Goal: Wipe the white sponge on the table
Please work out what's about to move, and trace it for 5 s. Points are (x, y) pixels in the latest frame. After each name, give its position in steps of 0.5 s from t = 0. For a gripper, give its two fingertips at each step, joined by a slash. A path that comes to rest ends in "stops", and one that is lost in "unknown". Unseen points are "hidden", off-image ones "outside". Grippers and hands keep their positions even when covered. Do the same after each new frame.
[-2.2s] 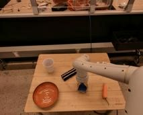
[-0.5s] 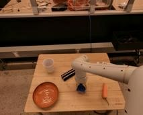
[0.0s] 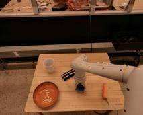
white sponge: (80, 89) (79, 87) (81, 90) (83, 92) (83, 94) (75, 95) (75, 90) (83, 88) (86, 95) (82, 102) (81, 103)
robot's right gripper: (80, 89)/(79, 89) (78, 87)/(77, 87) (79, 86)/(78, 86) (85, 91)/(84, 90) (83, 96)/(82, 95) (73, 97)/(72, 97) (74, 90)/(73, 90) (83, 87)/(82, 87) (87, 95)/(86, 95) (81, 105)/(80, 105) (80, 104)/(79, 104)

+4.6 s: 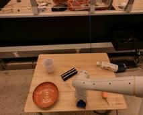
white sponge: (81, 103) (81, 103) (79, 93) (77, 86) (81, 89) (84, 92) (83, 97) (78, 96) (78, 91) (82, 90) (86, 93)
robot's right gripper: (81, 105)/(80, 105) (80, 104)/(79, 104) (75, 92)/(74, 92) (77, 84)/(76, 84) (82, 86)/(81, 86) (83, 92)/(82, 92) (84, 99)/(83, 99) (75, 97)/(75, 97) (74, 92)/(73, 92) (84, 86)/(83, 86) (89, 89)/(88, 88)

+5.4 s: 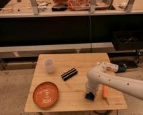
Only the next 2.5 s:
white sponge: (90, 96) (85, 100) (76, 96) (80, 94) (85, 93) (90, 92)
robot's right gripper: (89, 96)/(88, 96) (84, 101)/(83, 101) (74, 96)/(73, 96) (74, 88)/(73, 88) (85, 85)/(84, 85) (89, 92)/(88, 92)

